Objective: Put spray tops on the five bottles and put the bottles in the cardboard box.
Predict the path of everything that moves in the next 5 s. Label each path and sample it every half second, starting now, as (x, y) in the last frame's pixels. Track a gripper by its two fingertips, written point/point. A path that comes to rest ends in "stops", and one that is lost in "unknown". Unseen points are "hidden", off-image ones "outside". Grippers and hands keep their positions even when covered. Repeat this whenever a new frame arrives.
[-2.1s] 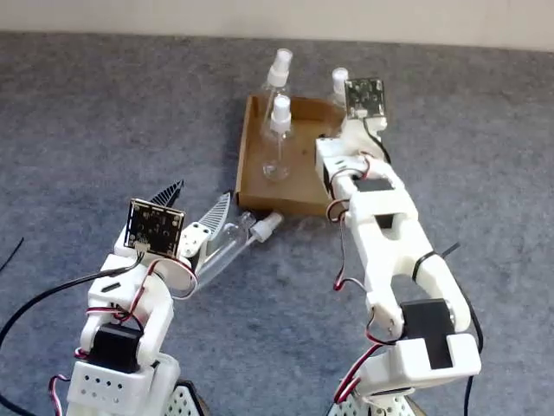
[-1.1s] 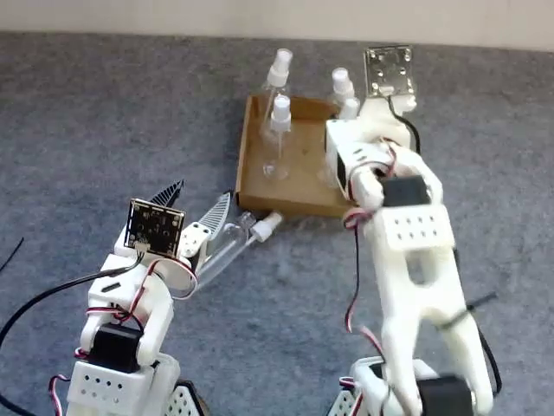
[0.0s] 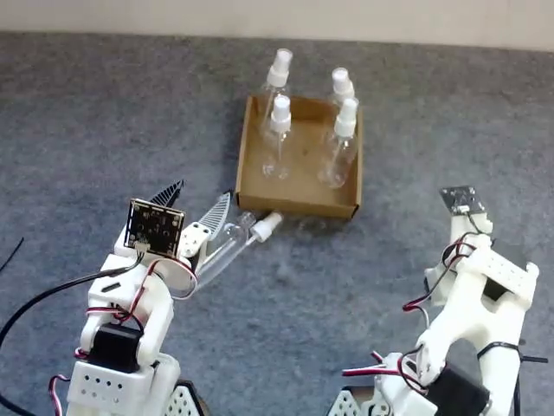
clear plastic bottle: (216, 252) (216, 252) (216, 252) (216, 252) (216, 254) (221, 256) (233, 257) (281, 244) hidden hidden hidden
left gripper: (183, 180)/(230, 192) (157, 183)/(208, 189) (132, 186)/(185, 185) (72, 206)/(123, 198) (22, 224)/(72, 212) (27, 224)/(77, 213) (36, 223)/(87, 213) (94, 221)/(142, 220) (218, 223)/(253, 239) (249, 218)/(282, 237) (248, 215)/(278, 234)
right gripper: (435, 258)/(467, 256) (418, 243)/(451, 241) (401, 227)/(434, 227) (306, 221)/(340, 223) (214, 226)/(247, 233) (211, 232)/(241, 239) (218, 223)/(247, 221) (285, 208)/(315, 198) (421, 240)/(449, 233) (448, 247)/(475, 241) (447, 248)/(474, 241)

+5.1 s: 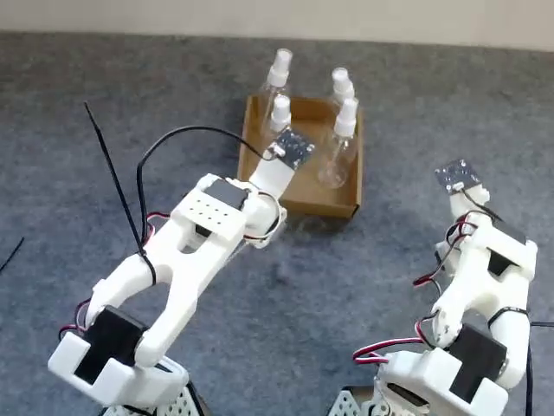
white spray top with tube: (257, 235) (257, 235) (257, 235) (257, 237) hidden hidden hidden (264, 281) (265, 280) hidden hidden
left gripper: (247, 214)/(277, 234) (249, 215)/(277, 234) (252, 216)/(277, 235) (254, 222)/(273, 237) (256, 235)/(271, 247) (259, 244)/(273, 257) (263, 251)/(277, 266) (267, 259)/(281, 275) (271, 263)/(283, 278) (264, 249)/(275, 261) (251, 210)/(264, 222)
right gripper: (447, 249)/(474, 241) (449, 255)/(476, 248) (451, 261)/(478, 255) (451, 262)/(479, 257) (452, 263)/(480, 258) (453, 264)/(481, 258) (454, 264)/(481, 259) (454, 264)/(482, 259) (454, 264)/(482, 259) (454, 262)/(482, 257) (439, 241)/(468, 236)

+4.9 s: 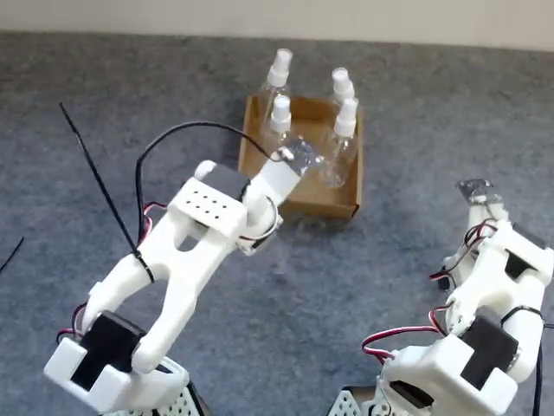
clear plastic bottle: hidden (386, 191) (306, 217) (307, 219) (307, 219) (307, 219) (307, 221) (306, 222) (306, 221) (306, 222) (309, 218)
white spray top with tube: hidden hidden (235, 102) (312, 98) (329, 112) (325, 136) (313, 158) (313, 169) (315, 170) (313, 172) (323, 164)
left gripper: (252, 227)/(264, 238) (245, 141)/(264, 154) (225, 80)/(264, 88) (303, 65)/(349, 81) (318, 82)/(363, 99) (317, 111)/(352, 127) (305, 138)/(333, 153) (296, 143)/(326, 156) (281, 121)/(318, 129) (275, 130)/(310, 140) (230, 127)/(270, 135)
right gripper: (454, 259)/(482, 254) (377, 170)/(411, 165) (284, 192)/(327, 179) (286, 194)/(328, 179) (287, 194)/(329, 180) (287, 194)/(330, 180) (286, 196)/(329, 182) (284, 197)/(328, 183) (283, 197)/(326, 181) (284, 197)/(325, 182) (287, 190)/(332, 178)

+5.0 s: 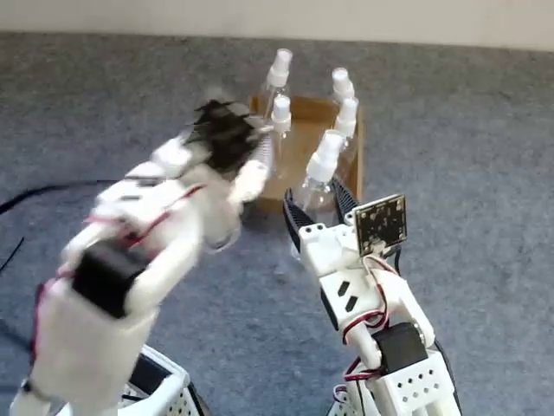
clear plastic bottle: (309, 218) (281, 203) (252, 188) (230, 179) (293, 151) (300, 162) (302, 169) (302, 171) (298, 173) stops
white spray top with tube: (323, 164) (293, 151) (263, 138) (241, 130) hidden hidden hidden hidden hidden hidden hidden
clear bottle with spray top: (340, 145) (340, 145) (340, 145) (340, 145) hidden hidden (340, 145) (340, 145) (342, 144) (350, 139) (355, 136)
left gripper: (230, 127)/(270, 135) (224, 149)/(261, 162) (218, 171)/(252, 189) (213, 189)/(245, 211) (166, 187)/(206, 192) (149, 181)/(183, 184) (149, 180)/(183, 183) (149, 180)/(183, 183) (149, 180)/(183, 183) (149, 180)/(183, 183) (142, 183)/(178, 184)
right gripper: (287, 190)/(332, 178) (262, 177)/(303, 165) (237, 164)/(274, 153) (217, 156)/(252, 145) (281, 133)/(316, 126) (285, 148)/(318, 141) (288, 160)/(319, 154) (287, 163)/(319, 156) (280, 165)/(319, 157) (281, 161)/(333, 150) (292, 162)/(344, 152)

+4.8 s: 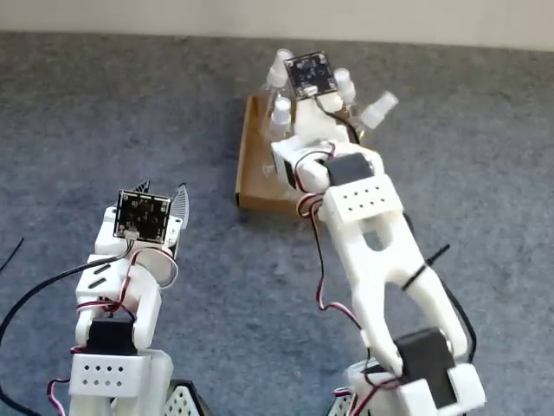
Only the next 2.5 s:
left gripper: (149, 180)/(183, 183) (131, 186)/(170, 185) (108, 227)/(143, 223) (85, 268)/(116, 262) (76, 289)/(105, 282) (75, 293)/(104, 285)
right gripper: (282, 148)/(334, 139) (306, 183)/(358, 172) (322, 227)/(364, 217) (337, 271)/(370, 262) (344, 291)/(372, 281) (344, 292)/(372, 283)

